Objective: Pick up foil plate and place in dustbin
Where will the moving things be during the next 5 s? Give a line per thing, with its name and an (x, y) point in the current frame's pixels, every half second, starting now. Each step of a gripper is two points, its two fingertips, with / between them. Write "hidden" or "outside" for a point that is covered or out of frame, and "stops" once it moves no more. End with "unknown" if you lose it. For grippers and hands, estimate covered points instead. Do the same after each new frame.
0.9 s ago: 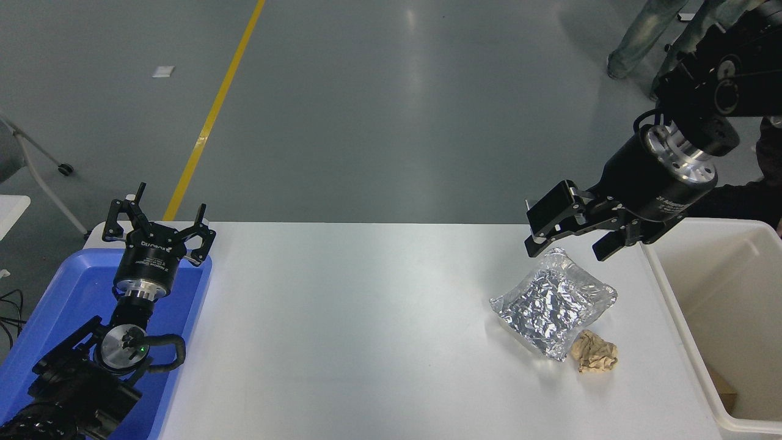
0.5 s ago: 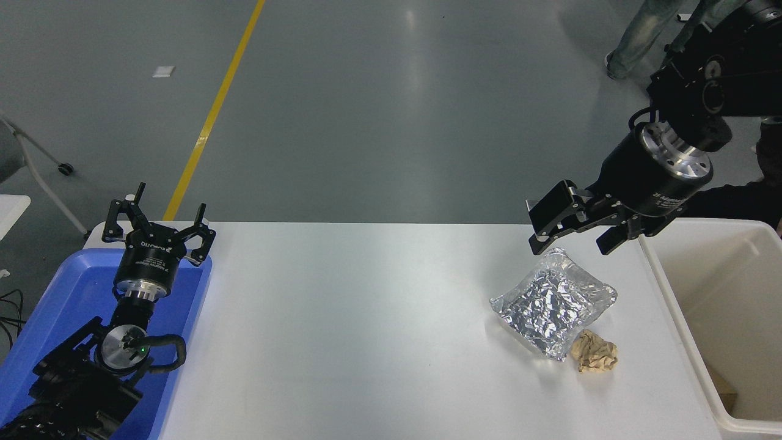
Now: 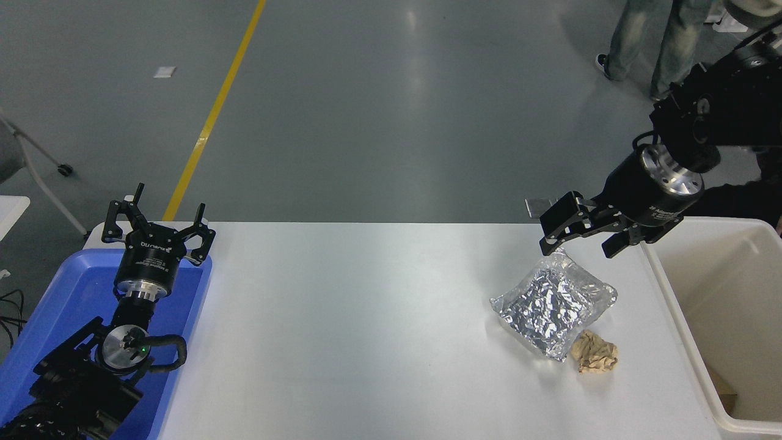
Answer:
silver foil plate: (553, 304) (553, 304) (553, 304) (553, 304) (560, 308) (575, 275) (595, 225) (626, 209) (693, 217) (764, 254) (752, 307)
crumpled brown paper ball: (594, 353) (594, 353) (594, 353) (594, 353) (619, 369) (630, 375) stops
robot's right gripper: (552, 253)/(610, 254) (577, 281)/(628, 287) (568, 311)/(614, 323) (584, 326)/(584, 326) (585, 313)/(585, 313) (604, 257)/(604, 257) (620, 192)/(620, 192) (639, 178)/(639, 178) (744, 197)/(744, 197) outside outside

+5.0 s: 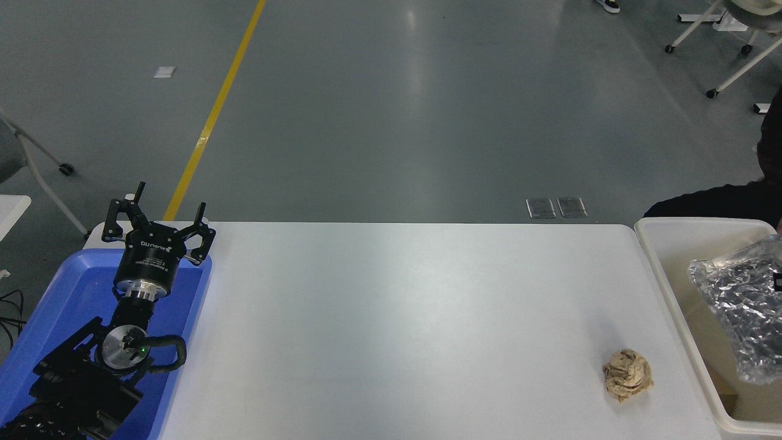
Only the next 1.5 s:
silver foil plate: (751, 308) (726, 350) hidden hidden
robot's right gripper: outside (757, 295)/outside (689, 264)/(747, 260) (556, 260)/(610, 269)

